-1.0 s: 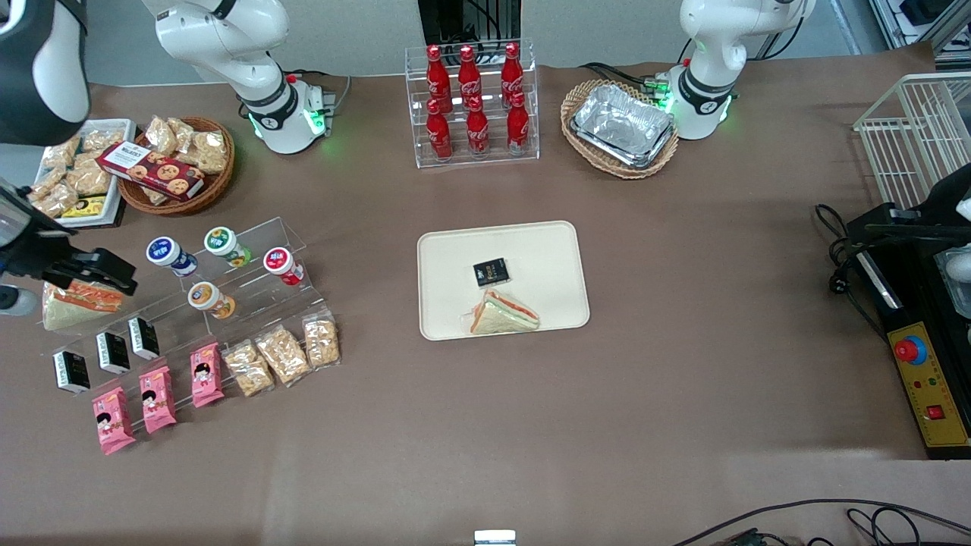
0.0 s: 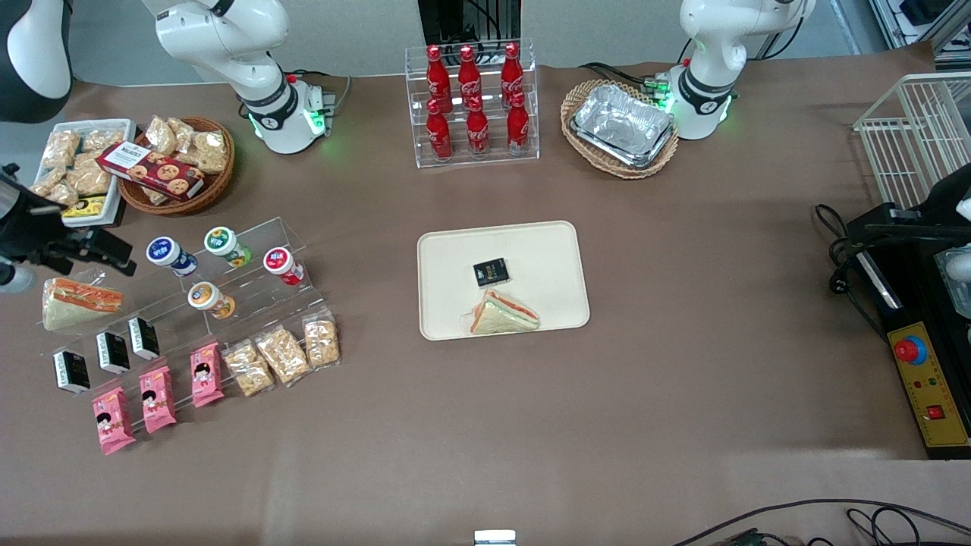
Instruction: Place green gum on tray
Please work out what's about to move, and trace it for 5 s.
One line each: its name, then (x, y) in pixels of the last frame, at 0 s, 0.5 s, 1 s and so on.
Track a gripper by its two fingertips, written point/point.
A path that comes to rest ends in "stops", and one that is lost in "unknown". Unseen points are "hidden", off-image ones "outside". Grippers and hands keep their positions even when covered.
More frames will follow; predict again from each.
green gum bottle: (228, 246) (228, 246) (228, 246) (228, 246) (228, 246) (228, 246) (231, 245) (263, 232) (295, 219) (370, 223) (436, 239)
gripper: (76, 269)/(134, 270) (125, 209)/(176, 205) (165, 224)/(211, 220) (192, 242)/(236, 238) (198, 247)/(241, 244) (201, 249)/(240, 246) (207, 250)/(239, 247) (209, 248)/(236, 245) (226, 210)/(258, 209) (358, 212)/(387, 217) (418, 236)/(444, 239)

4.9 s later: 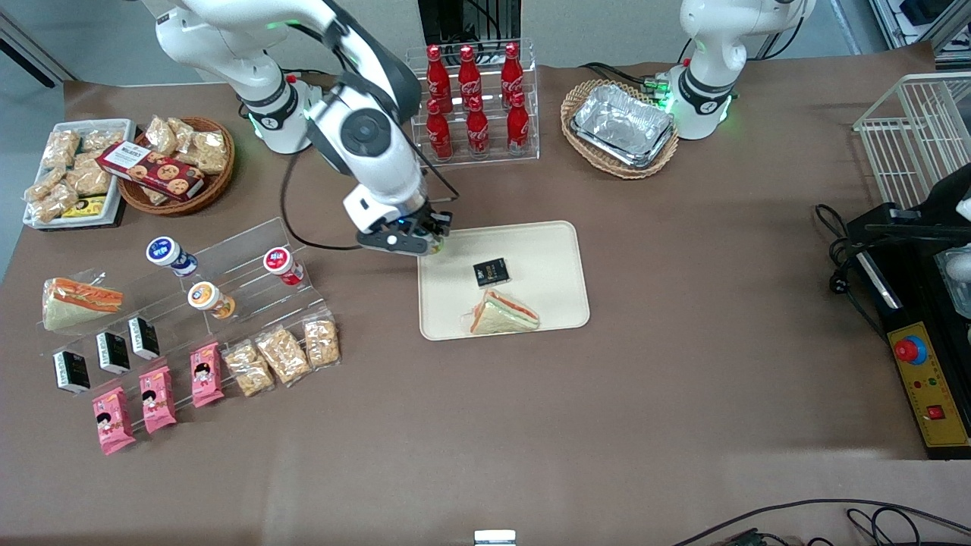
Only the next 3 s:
green gum bottle: (432, 238) (452, 241) stops
gripper: (413, 233)/(439, 237) (437, 238)/(460, 242) (438, 242)/(462, 246) (431, 240)/(468, 247) (410, 242)/(450, 250) (329, 250)/(376, 257) (190, 267)/(243, 268)

